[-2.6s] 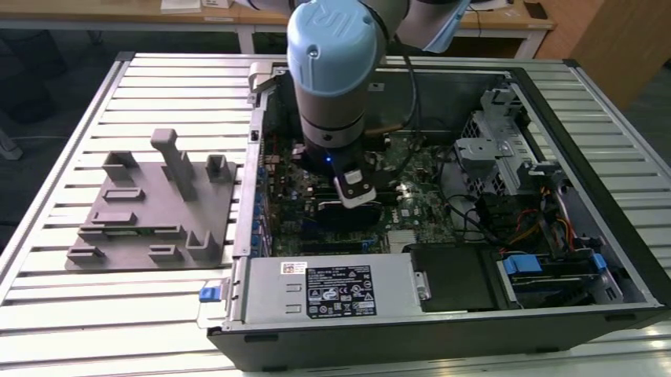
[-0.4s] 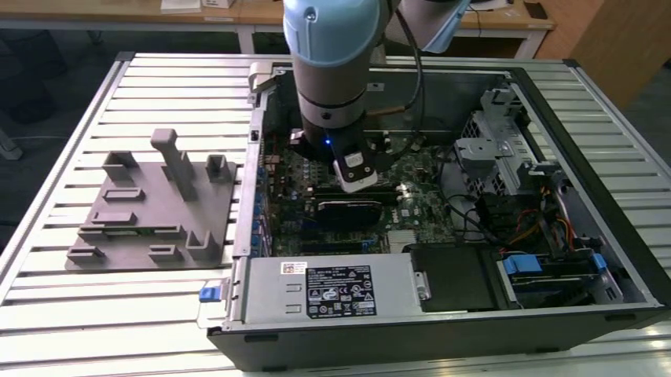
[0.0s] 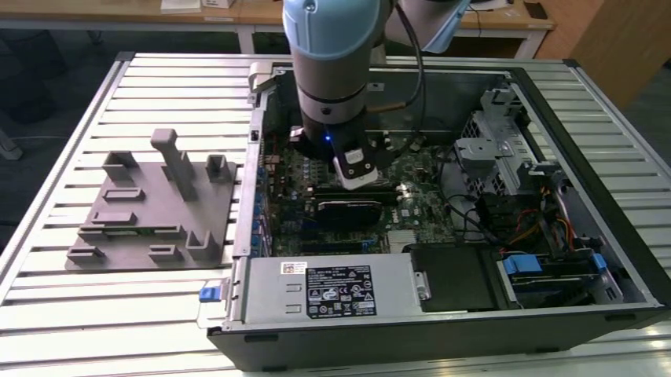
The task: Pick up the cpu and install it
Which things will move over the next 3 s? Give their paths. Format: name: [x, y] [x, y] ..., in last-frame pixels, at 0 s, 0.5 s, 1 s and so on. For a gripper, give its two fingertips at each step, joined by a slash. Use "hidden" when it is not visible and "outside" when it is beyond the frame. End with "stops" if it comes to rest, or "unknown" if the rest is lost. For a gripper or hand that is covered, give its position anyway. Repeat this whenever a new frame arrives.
gripper: [334, 168]/[334, 168] [335, 169]/[335, 169] [339, 168]/[339, 168] [343, 167]/[343, 167] [348, 166]/[348, 166] [353, 166]/[352, 166] [357, 164]/[356, 164]

